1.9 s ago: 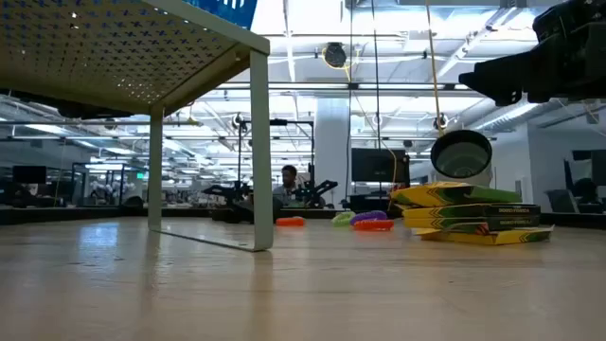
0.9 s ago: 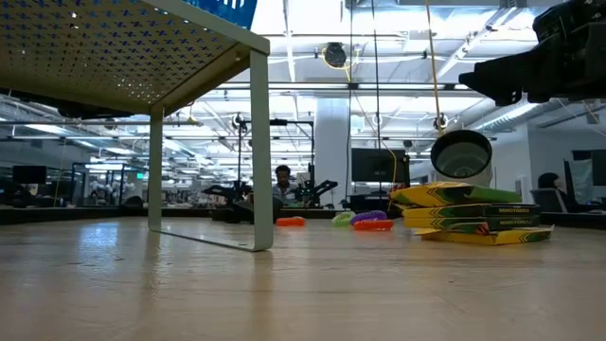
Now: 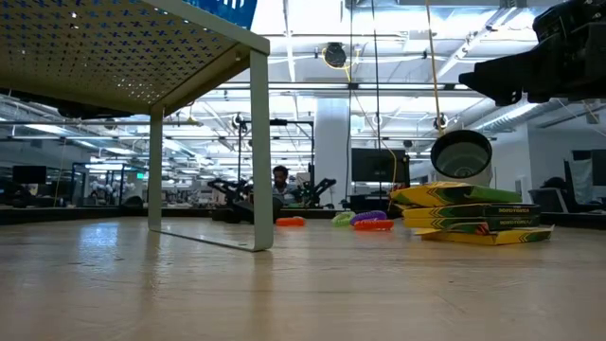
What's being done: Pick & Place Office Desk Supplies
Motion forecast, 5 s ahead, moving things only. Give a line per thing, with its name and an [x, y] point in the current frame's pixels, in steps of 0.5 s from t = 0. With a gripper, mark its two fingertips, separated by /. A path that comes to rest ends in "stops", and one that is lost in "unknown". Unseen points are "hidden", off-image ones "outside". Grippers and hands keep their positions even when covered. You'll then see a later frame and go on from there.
yellow and green crayon box: [454, 194] [454, 194] [454, 194] [454, 194] [454, 194] [454, 194] [454, 194] [454, 194] [454, 194] [451, 194] [440, 183]
robot's right gripper: [477, 95]/[462, 100] [477, 95]/[462, 100] [477, 95]/[462, 100] [476, 80]/[461, 91] [476, 60]/[461, 89] [493, 172]/[495, 202] [516, 196]/[522, 232] [509, 198]/[516, 234] [509, 211]/[516, 241] [510, 217]/[513, 234] [498, 202]/[498, 208]

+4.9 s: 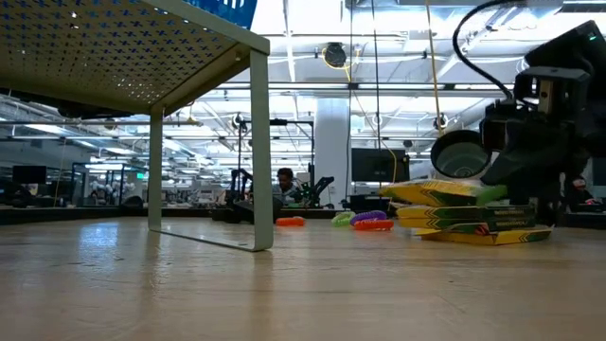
yellow and green crayon box: [443, 193] [428, 143] [412, 93] [397, 44] [387, 57] [383, 60] [375, 49] [360, 35] [348, 23] [350, 17] [348, 18]
robot's left gripper: [143, 114]/[154, 114] [143, 114]/[154, 114] [143, 114]/[154, 114] [141, 107]/[151, 120] [155, 55]/[154, 64] outside [172, 33]/outside outside [333, 3]/outside [334, 7]/outside outside
robot's right gripper: [502, 208]/[502, 215] [477, 164]/[475, 169] [458, 96]/[456, 99] [426, 67]/[424, 69] [411, 79]/[410, 81] [410, 72]/[409, 75] [407, 67]/[406, 70] [373, 57]/[372, 59] [374, 46]/[373, 49] [374, 39]/[373, 42] [374, 39]/[373, 42]

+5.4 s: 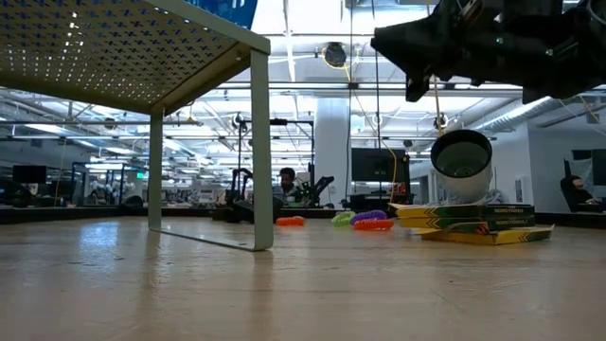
robot's right gripper: [376, 40]/[373, 47] [396, 39]/[392, 45] [399, 35]/[396, 41] [399, 35]/[396, 41] [399, 35]/[396, 41] [399, 35]/[396, 41] [399, 35]/[396, 41] [396, 38]/[394, 44] stops

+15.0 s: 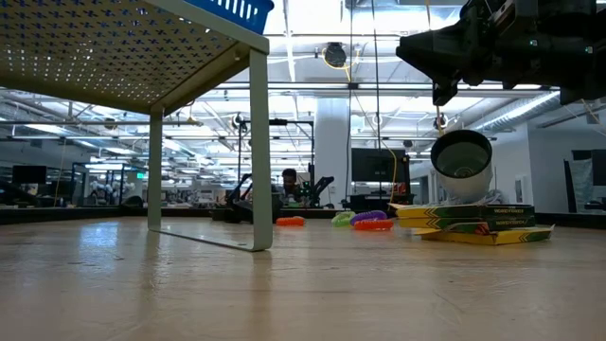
robot's right gripper: [401, 47]/[398, 52] [401, 47]/[398, 52] [401, 47]/[398, 52] [401, 47]/[398, 52] [400, 52]/[397, 57] [401, 57]/[397, 66] [394, 92]/[390, 112] [403, 93]/[394, 116] [404, 102]/[395, 128] [407, 183]/[405, 194] [431, 195]/[423, 213]

